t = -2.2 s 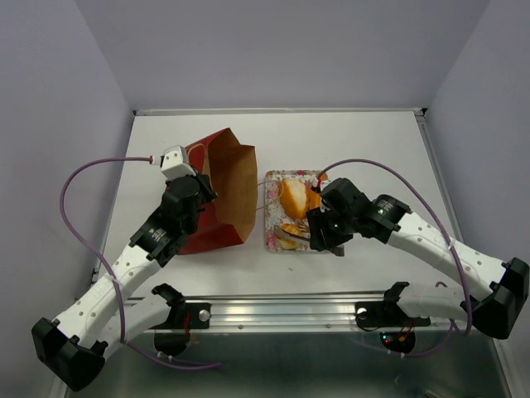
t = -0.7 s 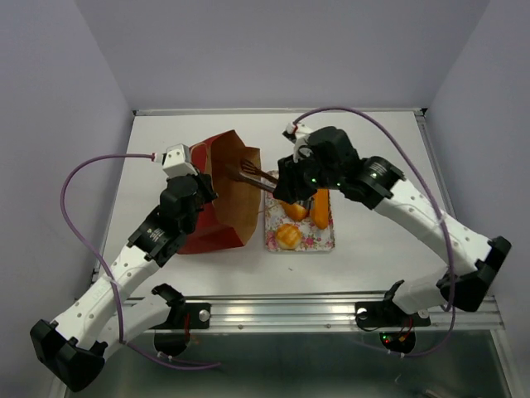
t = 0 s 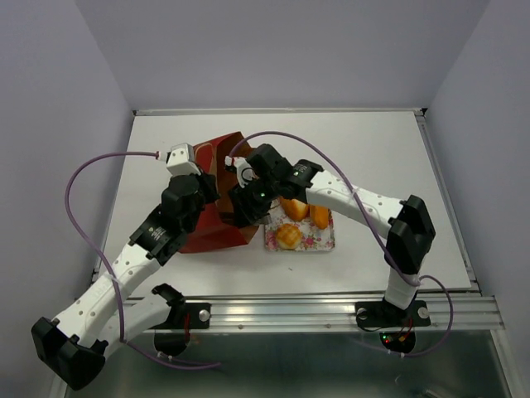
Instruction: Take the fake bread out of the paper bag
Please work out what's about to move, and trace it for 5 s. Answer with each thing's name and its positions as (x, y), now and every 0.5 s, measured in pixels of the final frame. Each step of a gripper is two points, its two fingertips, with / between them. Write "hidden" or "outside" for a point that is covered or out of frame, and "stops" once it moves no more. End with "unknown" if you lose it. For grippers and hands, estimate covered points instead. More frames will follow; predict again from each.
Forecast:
red paper bag: (219, 197) (220, 195) (222, 196) (225, 193) (227, 189) (224, 193) (224, 195) stops
metal tongs: (235, 217) (232, 221) (231, 225) (227, 228) (230, 218) (245, 196) (255, 187) (255, 194) (249, 216) (239, 217) (228, 214)
robot's left gripper: (213, 176)/(213, 176) (214, 174)/(214, 174) (214, 176)/(214, 176) (214, 176)/(214, 176) (212, 174)/(212, 174) (210, 175)/(210, 175) (208, 177)/(208, 177) (217, 181)/(217, 181) (218, 188)/(218, 188) (220, 188)/(220, 188) (225, 188)/(225, 188)
robot's right gripper: (235, 226)/(243, 218) (231, 234)/(240, 222) (231, 241)/(241, 229) (231, 236)/(235, 231) (235, 222)/(240, 217) (251, 201)/(257, 197) (265, 189)/(270, 186) (257, 202)/(261, 199) (257, 222)/(261, 218) (242, 220)/(255, 212) (231, 218)/(245, 209)

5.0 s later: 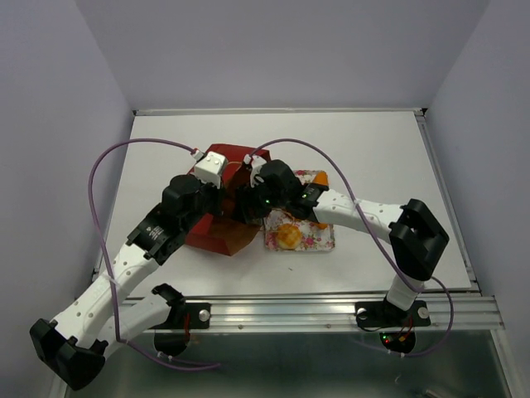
metal tongs: (228, 214) (235, 214) (236, 213) (228, 219) (217, 227) (232, 216) (237, 219) (241, 221) (242, 223) (246, 218) (245, 226)
ring-shaped bread: (224, 206) hidden hidden hidden (219, 220) hidden hidden hidden (225, 224) (221, 218) (224, 218)
robot's left gripper: (225, 188)/(225, 188) (224, 188)/(224, 188) (223, 189)/(223, 189) (224, 189)/(224, 189) (226, 191)/(226, 191) (227, 191)/(227, 191) (223, 190)/(223, 190) (220, 190)/(220, 190) (213, 186)/(213, 186) (211, 185)/(211, 185) (216, 187)/(216, 187)
robot's right gripper: (231, 218)/(245, 209) (229, 220)/(242, 210) (234, 219)/(247, 206) (238, 232)/(252, 220) (233, 246)/(248, 229) (238, 233)/(244, 227) (240, 225)/(248, 218) (242, 223)/(250, 217) (264, 205)/(272, 199) (302, 195)/(302, 195) (258, 242)/(271, 221)

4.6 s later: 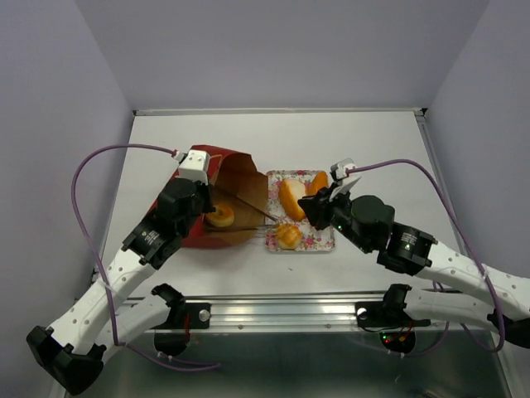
red paper bag: (214, 198) (221, 200) (226, 201) (226, 201) (225, 201) (225, 201) (225, 202) (224, 202) (220, 199) (216, 196) (224, 200)
metal tongs: (247, 216) (244, 228) (242, 235) (242, 235) (246, 233) (248, 231) (247, 226) (259, 212) (287, 199) (303, 206) (304, 220)
ring-shaped bread: (219, 216) (225, 218) (229, 220) (230, 220) (231, 220) (230, 221) (232, 216) (241, 200) (270, 184) (294, 188) (297, 205)
robot's left gripper: (211, 185)/(211, 185) (218, 188)/(218, 188) (222, 192)/(222, 192) (223, 193)/(223, 193) (223, 194)/(223, 194) (223, 194)/(223, 194) (223, 195)/(223, 195) (218, 192)/(218, 192) (203, 185)/(203, 185) (198, 183)/(198, 183) (206, 185)/(206, 185)
robot's right gripper: (298, 199)/(301, 197) (256, 244)/(268, 223) (244, 241)/(255, 218) (245, 235)/(258, 212) (245, 229)/(259, 206) (249, 236)/(262, 214) (254, 233)/(260, 223) (253, 218)/(260, 209) (287, 219)/(296, 212) (306, 217)/(317, 213) (303, 232)/(322, 225)

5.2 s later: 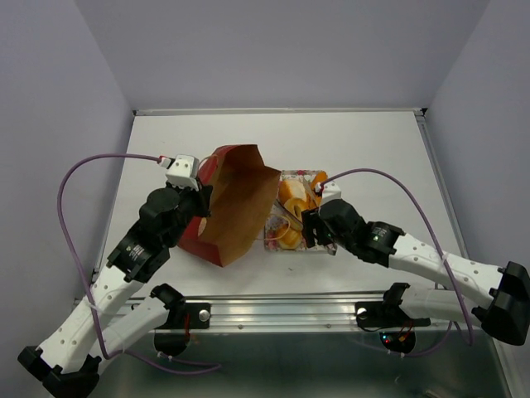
red paper bag: (229, 203) (238, 213) (237, 212) (248, 222) (255, 211) (229, 163) (219, 146) (212, 158) (197, 165) stops
metal tongs: (304, 226) (325, 195) (303, 209) (316, 215) (355, 168) (373, 154) (364, 163) (360, 182) (358, 200) stops
oval bread slice: hidden hidden hidden (231, 236) hidden (218, 192) (238, 187) hidden hidden hidden hidden
robot's left gripper: (210, 185)/(210, 185) (223, 193)/(223, 193) (226, 194)/(226, 194) (219, 206)/(219, 206) (240, 195)/(240, 195) (176, 144)/(176, 144) (175, 150)/(175, 150) (171, 163)/(172, 160) (148, 173)/(164, 145) (123, 171)/(144, 143) (122, 180)/(144, 153)
robot's right gripper: (303, 231)/(322, 224) (321, 208)/(337, 205) (307, 221)/(317, 212) (321, 236)/(327, 225) (349, 183)/(359, 180) (365, 164)/(376, 166) (359, 169)/(368, 172) (354, 186)/(365, 190) (345, 204)/(369, 213) (367, 160)/(394, 173) (384, 158)/(411, 174)

